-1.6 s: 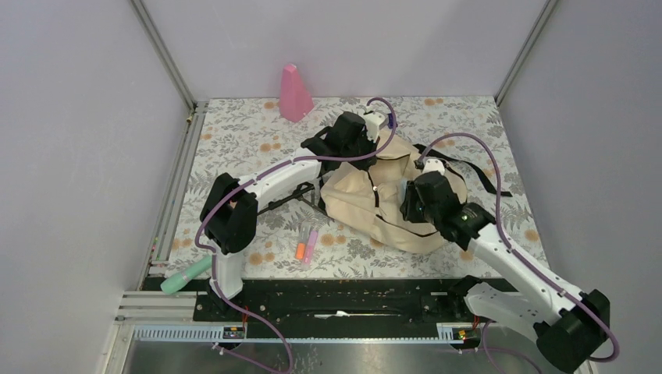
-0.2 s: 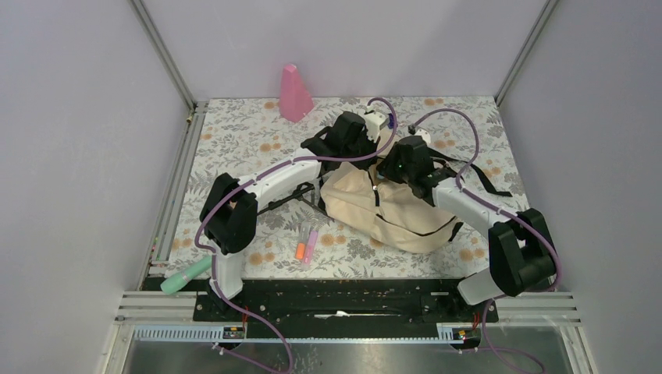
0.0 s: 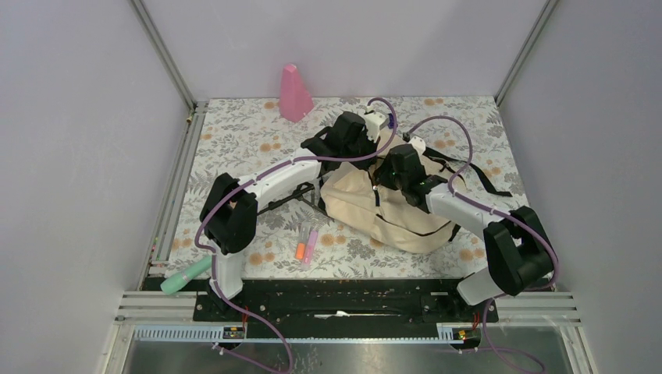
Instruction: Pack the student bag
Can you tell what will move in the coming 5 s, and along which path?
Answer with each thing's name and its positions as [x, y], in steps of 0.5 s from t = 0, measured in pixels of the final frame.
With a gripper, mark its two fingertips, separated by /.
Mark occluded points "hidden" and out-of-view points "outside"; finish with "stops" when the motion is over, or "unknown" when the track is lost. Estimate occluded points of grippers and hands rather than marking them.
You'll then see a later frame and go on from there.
robot's right gripper: [376, 173]/[382, 175] [372, 170]/[383, 174] [377, 172]/[391, 176] [380, 174]/[395, 174] [351, 219]/[364, 217] [321, 250]/[334, 245] [299, 260]/[314, 252] [298, 265]/[313, 256] [297, 265]/[313, 256] [310, 258]/[322, 250] [312, 257]/[323, 250]

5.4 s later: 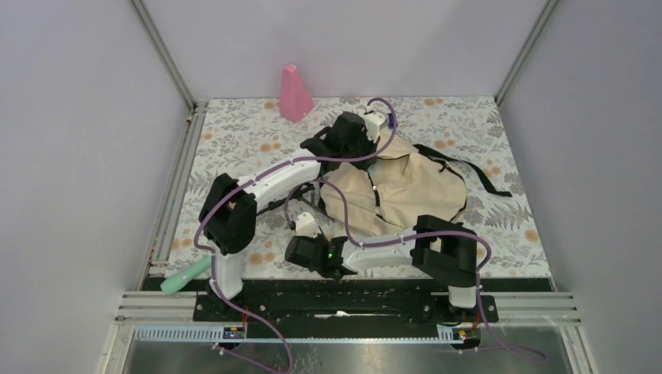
pink highlighter: hidden hidden hidden [391, 194] [397, 185] [392, 173] [382, 172] [375, 176] hidden [373, 174] [373, 174]
robot's right gripper: [312, 256]/[321, 250] [326, 255]/[331, 251] [348, 233]/[354, 229] [398, 206]/[405, 204] [399, 195]/[405, 195] [390, 172]/[396, 173] [380, 164]/[385, 166] [371, 166]/[377, 168] [368, 168]/[379, 171] [373, 167]/[386, 168] [378, 180]/[392, 178]

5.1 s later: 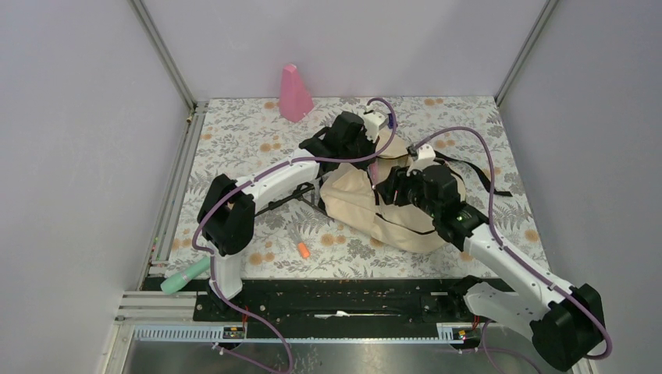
orange-capped highlighter: [300, 244] [300, 244] [300, 244] hidden hidden hidden hidden hidden [341, 229] [378, 205] [386, 195]
robot's left gripper: [373, 159]/[374, 159] [373, 159]/[374, 159] [373, 159]/[374, 159] [373, 159]/[374, 159] [373, 159]/[374, 159] [373, 159]/[373, 159] [373, 159]/[373, 159] [373, 159]/[373, 159] [373, 159]/[373, 159] [367, 164]/[367, 164] [364, 168]/[364, 169]
robot's right gripper: [376, 186]/[389, 183] [345, 229]/[357, 222] [315, 259]/[326, 250] [301, 262]/[313, 253] [299, 259]/[311, 249] [299, 255]/[309, 247] [302, 252]/[308, 248] [314, 255]/[320, 250] [346, 250]/[352, 245] [386, 218]/[394, 216] [389, 210]/[396, 209]

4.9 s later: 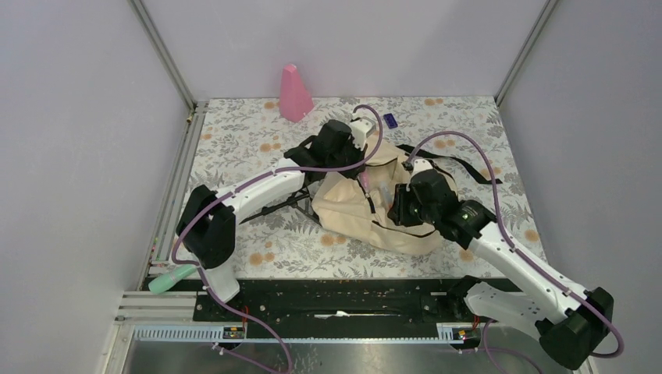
orange-capped highlighter: [388, 199] [379, 181] [374, 174] hidden hidden hidden hidden hidden hidden hidden hidden
mint green tube: [175, 277] [175, 277] [175, 277] [175, 277] [175, 277] [175, 277] [175, 277] [178, 275] [200, 262] [200, 267] hidden
robot's left gripper: [364, 168]/[364, 168] [364, 169]/[364, 169] [364, 169]/[365, 169] [362, 168]/[363, 169] [363, 168]/[363, 168] [363, 169]/[364, 169] [365, 170]/[365, 171] [362, 160]/[382, 178] [342, 162]/[367, 178] [327, 177]/[353, 190] [335, 191]/[357, 207]
robot's right gripper: [389, 214]/[396, 213] [379, 191]/[386, 192] [370, 175]/[376, 176] [357, 179]/[363, 179] [357, 177]/[370, 177] [364, 174]/[378, 172] [371, 211]/[383, 208] [369, 220]/[380, 216] [367, 222]/[378, 218] [371, 221]/[377, 218] [376, 212]/[376, 212]

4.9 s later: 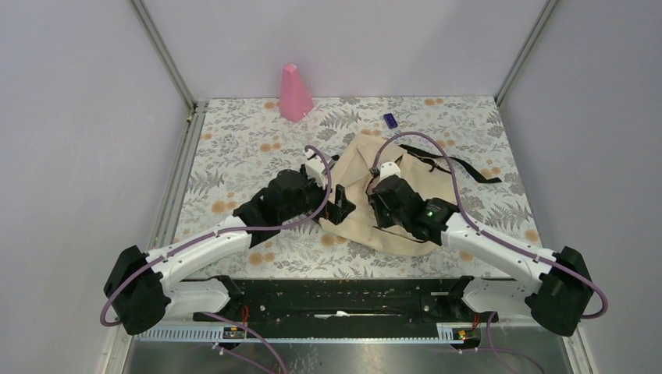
robot's left gripper: [332, 190]/[355, 206] [351, 202]/[370, 220] [356, 198]/[377, 215] [364, 200]/[380, 212] [371, 207]/[373, 208] [371, 210]/[372, 210] [370, 209]/[371, 210] [368, 210]/[369, 211] stops
robot's right gripper: [376, 213]/[376, 213] [377, 206]/[377, 206] [376, 206]/[376, 206] [376, 205]/[376, 205] [375, 205]/[375, 205] [379, 197]/[379, 197] [386, 188]/[386, 188] [396, 179]/[396, 179] [403, 170]/[403, 170] [411, 155]/[411, 155] [411, 155]/[411, 155]

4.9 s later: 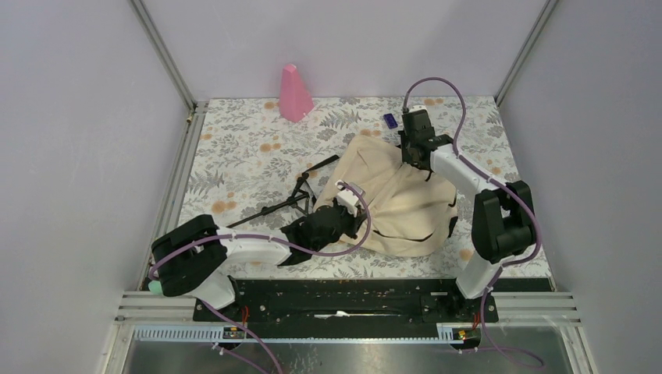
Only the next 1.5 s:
robot's left gripper: [367, 214]/[368, 214] [366, 212]/[379, 223] [345, 192]/[371, 209] [261, 167]/[291, 164]
robot's right gripper: [412, 156]/[412, 156] [404, 149]/[418, 147] [404, 147]/[433, 146] [445, 160]/[476, 165]

